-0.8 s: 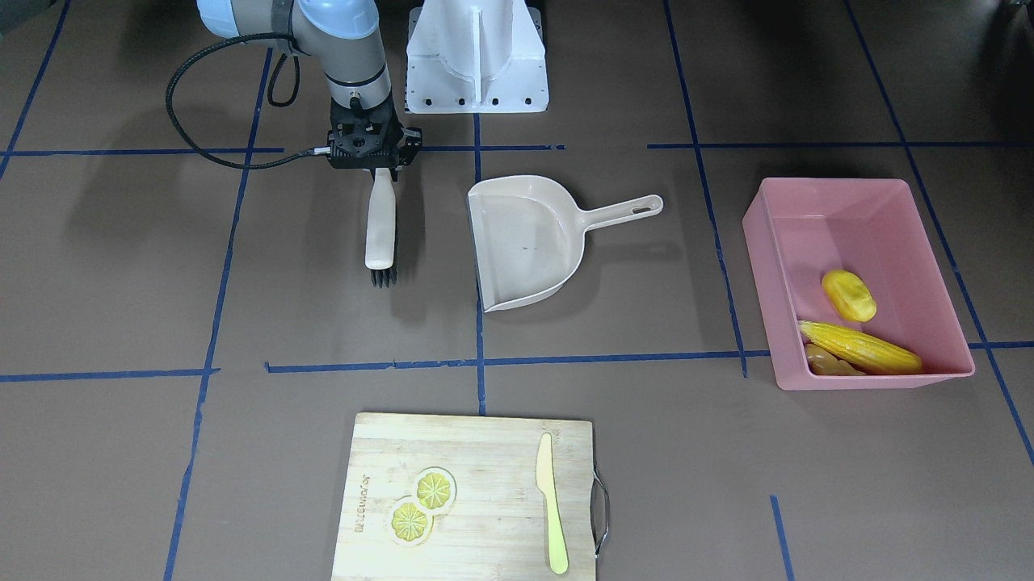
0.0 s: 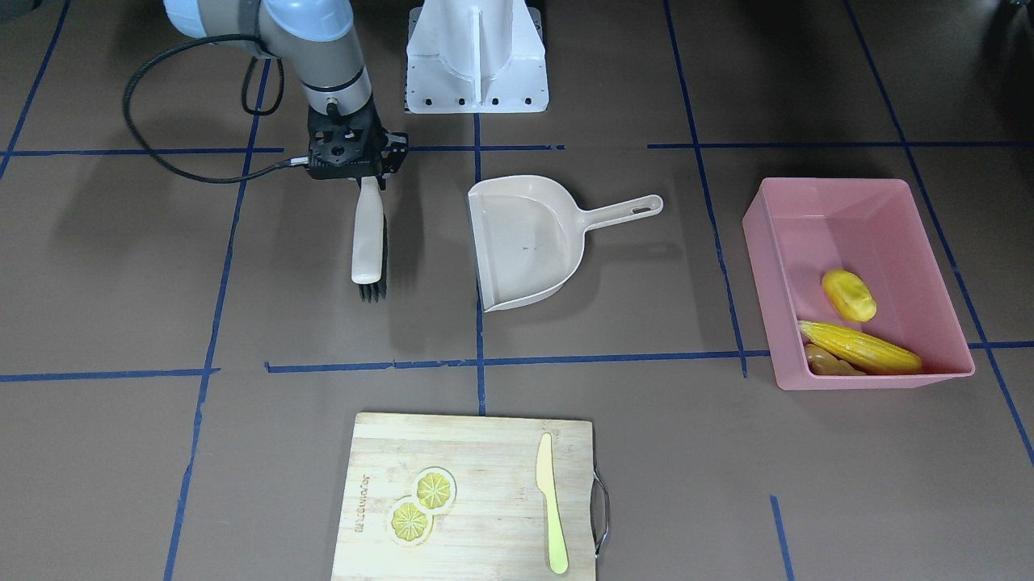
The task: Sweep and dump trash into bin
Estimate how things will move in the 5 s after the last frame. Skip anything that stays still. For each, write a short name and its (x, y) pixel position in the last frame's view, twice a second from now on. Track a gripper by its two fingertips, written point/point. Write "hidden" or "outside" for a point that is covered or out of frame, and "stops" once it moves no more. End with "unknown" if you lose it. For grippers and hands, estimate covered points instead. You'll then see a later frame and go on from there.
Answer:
white hand brush with black bristles: (370, 231) (261, 245) (152, 260) (63, 269) (41, 258) (19, 247) stops
robot's right gripper: (387, 174)/(371, 176) (305, 206)/(289, 209) (172, 232)/(154, 235) (93, 221)/(76, 223) (59, 206)/(43, 208) (55, 213)/(37, 214) (66, 205)/(16, 212) (0, 204)/outside outside outside outside

